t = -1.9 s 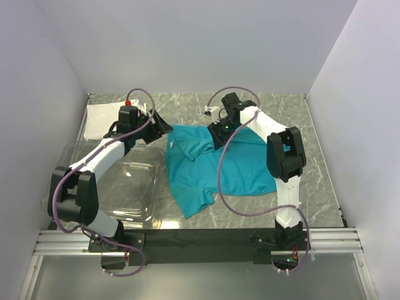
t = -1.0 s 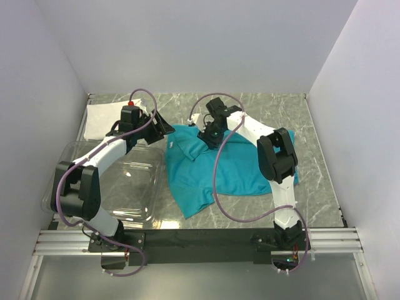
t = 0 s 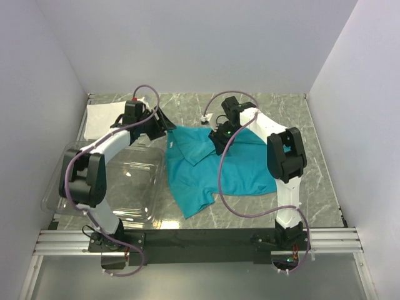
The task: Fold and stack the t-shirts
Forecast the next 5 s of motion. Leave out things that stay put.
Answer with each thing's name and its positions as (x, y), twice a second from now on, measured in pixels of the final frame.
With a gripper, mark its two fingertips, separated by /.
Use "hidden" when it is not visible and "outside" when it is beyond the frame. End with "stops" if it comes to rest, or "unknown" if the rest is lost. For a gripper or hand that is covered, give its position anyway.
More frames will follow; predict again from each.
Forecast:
robot's left gripper: (166, 134)/(176, 127) (178, 123)/(179, 122) (179, 126)/(180, 125) (177, 124)/(183, 118) (163, 101)/(179, 109) (186, 168)/(197, 181) (180, 209)/(195, 212) (178, 217)/(189, 215) (184, 214)/(184, 214) (189, 206)/(189, 206) (193, 203)/(193, 203)
robot's right gripper: (218, 154)/(220, 149) (217, 140)/(218, 140) (209, 151)/(210, 151) (211, 151)/(214, 148) (267, 175)/(271, 166) (274, 192)/(278, 184) (272, 193)/(276, 185) (270, 190)/(274, 183) (272, 190)/(276, 183) (284, 187)/(290, 180) (284, 172)/(292, 167)

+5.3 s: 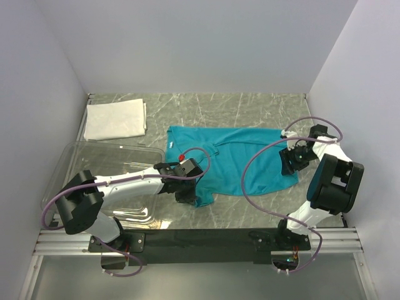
teal t-shirt: (227, 162) (227, 162) (227, 162) (229, 159) (230, 155) (230, 151) stops
robot's left gripper: (194, 203)/(194, 203) (194, 203)/(194, 203) (193, 203)/(193, 203) (190, 181)/(190, 181) (185, 156)/(185, 156) (181, 142)/(181, 142) (183, 135)/(183, 135) (184, 130)/(184, 130) (185, 129)/(185, 129) (174, 115)/(187, 109) (178, 123)/(178, 123)
robot's right gripper: (282, 174)/(290, 169) (283, 173)/(286, 172) (284, 174)/(285, 174) (288, 165)/(288, 165) (290, 162)/(290, 162) (290, 153)/(290, 153) (293, 146)/(293, 146) (295, 147)/(295, 147) (294, 146)/(294, 146) (288, 141)/(297, 143) (274, 140)/(281, 139)

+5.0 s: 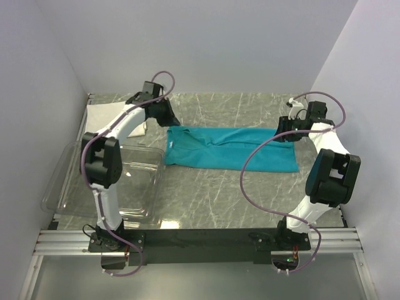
robot's left gripper: (180, 124)/(180, 124) (189, 139)/(189, 139) (194, 132)/(196, 131) (197, 128)/(201, 125) (185, 132)/(191, 128) (166, 118)/(174, 113) (172, 130)/(174, 128) (185, 141)/(185, 141) (187, 141)/(187, 141) (196, 128)/(196, 128) (196, 117)/(200, 115)
robot's right gripper: (273, 139)/(280, 139) (273, 137)/(280, 136) (273, 138)/(280, 138) (273, 140)/(279, 141) (272, 139)/(278, 139) (266, 136)/(272, 135) (248, 129)/(249, 128) (257, 131)/(257, 131) (260, 136)/(260, 136) (271, 146)/(271, 146) (268, 152)/(268, 152)

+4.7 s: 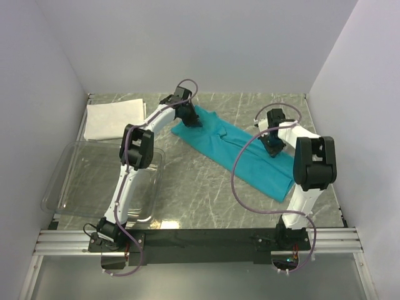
teal t-shirt: (238, 152) (238, 152) (238, 152) (238, 152) (241, 151) (248, 149) (254, 149) (258, 149) (258, 149) (256, 149) (242, 155)
robot's left gripper: (201, 125)/(201, 125) (180, 103)/(187, 99) (159, 130)/(168, 125) (160, 137)/(169, 131) (161, 140)/(170, 134) (171, 145)/(179, 139) (208, 158)/(215, 153) (237, 183)/(243, 178) (249, 189)/(254, 184) (257, 183)/(257, 183) (224, 189)/(224, 189)
robot's right gripper: (273, 157)/(273, 157) (243, 122)/(249, 120) (217, 125)/(230, 124) (221, 126)/(231, 125) (227, 127)/(227, 127) (253, 121)/(254, 121) (262, 124)/(276, 122) (265, 151)/(279, 146) (265, 148)/(280, 143) (265, 147)/(280, 142) (264, 150)/(278, 145)

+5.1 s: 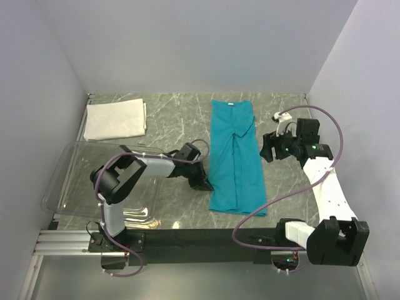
teal t-shirt: (236, 158) (235, 159) (235, 159) (235, 159) (235, 159) (234, 157) (234, 150) (233, 142) (233, 138) stops
robot's left gripper: (212, 190)/(213, 190) (197, 176)/(208, 176) (203, 199)/(210, 212) (205, 204)/(213, 217) (208, 205)/(214, 213) (212, 208)/(212, 208) (216, 173)/(216, 173) (215, 145)/(215, 145) (215, 138)/(215, 138) (207, 133)/(220, 135) (196, 132)/(208, 136)
robot's right gripper: (260, 154)/(274, 148) (259, 191)/(260, 175) (259, 219)/(255, 204) (259, 216)/(256, 201) (258, 215)/(254, 204) (254, 209)/(254, 209) (253, 171)/(253, 171) (253, 147)/(253, 147) (252, 141)/(252, 141) (251, 133)/(262, 129) (253, 162)/(259, 151)

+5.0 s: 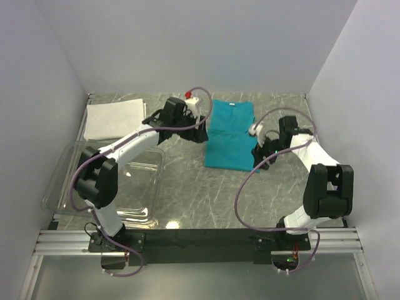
teal t-shirt: (233, 137) (233, 137) (233, 139) (233, 152) (232, 161) (232, 159) (232, 150) (232, 144) (232, 143) stops
robot's left gripper: (196, 135)/(208, 140) (199, 168)/(212, 169) (208, 165)/(208, 165) (209, 173)/(209, 173) (206, 196)/(206, 196) (213, 140)/(213, 140) (209, 134)/(209, 134) (208, 127)/(213, 124) (201, 112)/(201, 112) (220, 141)/(220, 141) (215, 127)/(215, 127)
robot's right gripper: (253, 166)/(259, 156) (254, 177)/(257, 165) (255, 174)/(257, 168) (257, 178)/(257, 178) (262, 203)/(262, 203) (259, 149)/(259, 149) (257, 138)/(257, 138) (253, 132)/(257, 131) (251, 133)/(251, 133) (240, 151)/(240, 151) (243, 157)/(243, 157)

